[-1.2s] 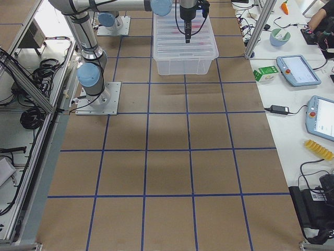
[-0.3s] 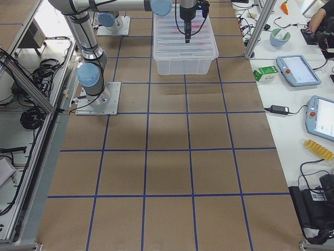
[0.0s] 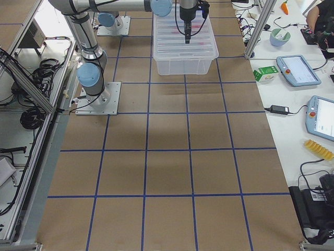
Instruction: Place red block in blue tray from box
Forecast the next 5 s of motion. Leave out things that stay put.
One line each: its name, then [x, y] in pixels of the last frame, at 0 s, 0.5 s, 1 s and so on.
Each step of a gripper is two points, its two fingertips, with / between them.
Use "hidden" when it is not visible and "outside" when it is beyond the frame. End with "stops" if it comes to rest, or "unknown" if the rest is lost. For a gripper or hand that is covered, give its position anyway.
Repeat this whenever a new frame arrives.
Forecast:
clear plastic box lid: [184, 30] [184, 30] [184, 30] [184, 30] [185, 32] [185, 34] [185, 38] [186, 42] [186, 45] [186, 47] [186, 49]
robot's left gripper: outside outside outside outside outside outside outside outside outside outside [180, 0]/[181, 6]
robot's right gripper: [187, 32]/[188, 43] [186, 40]/[187, 51] [186, 53]/[186, 64] [184, 55]/[185, 66] [185, 58]/[185, 68] [186, 62]/[187, 71] [186, 66]/[188, 75] [187, 71]/[188, 80] [187, 76]/[189, 85] [188, 79]/[189, 89] [188, 79]/[189, 89]

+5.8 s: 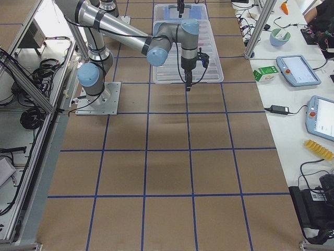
robot's left gripper: [178, 11]/[180, 17] [175, 16]/[177, 23] [174, 21]/[176, 27] [173, 24]/[175, 30] [175, 27]/[176, 33] [176, 29]/[177, 32] [179, 22]/[180, 25] [182, 6]/[183, 8] outside outside/[182, 1] [181, 7]/[182, 9]
robot's right gripper: [187, 81]/[188, 91] [191, 76]/[192, 86] [191, 50]/[192, 62] [185, 31]/[184, 41] [183, 30]/[183, 40] [183, 30]/[183, 40] [183, 30]/[183, 41] [183, 30]/[183, 41] [184, 32]/[183, 42] [188, 45]/[188, 56] [189, 68]/[192, 81]

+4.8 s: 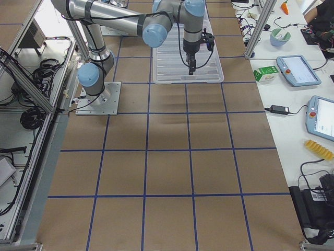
clear plastic box lid: [186, 51] [186, 51] [186, 50] [186, 47] [186, 45] [185, 38] [184, 31] stops
robot's left gripper: [182, 5]/[182, 7] [181, 8]/[182, 10] outside outside outside outside outside stops
robot's right gripper: [189, 62]/[191, 75] [191, 80]/[193, 92] [187, 88]/[189, 100] [185, 86]/[186, 99] [185, 78]/[186, 90] [185, 67]/[185, 78] [184, 60]/[185, 71] [190, 46]/[191, 56] [183, 24]/[183, 35] [182, 21]/[182, 32] [182, 22]/[182, 32]

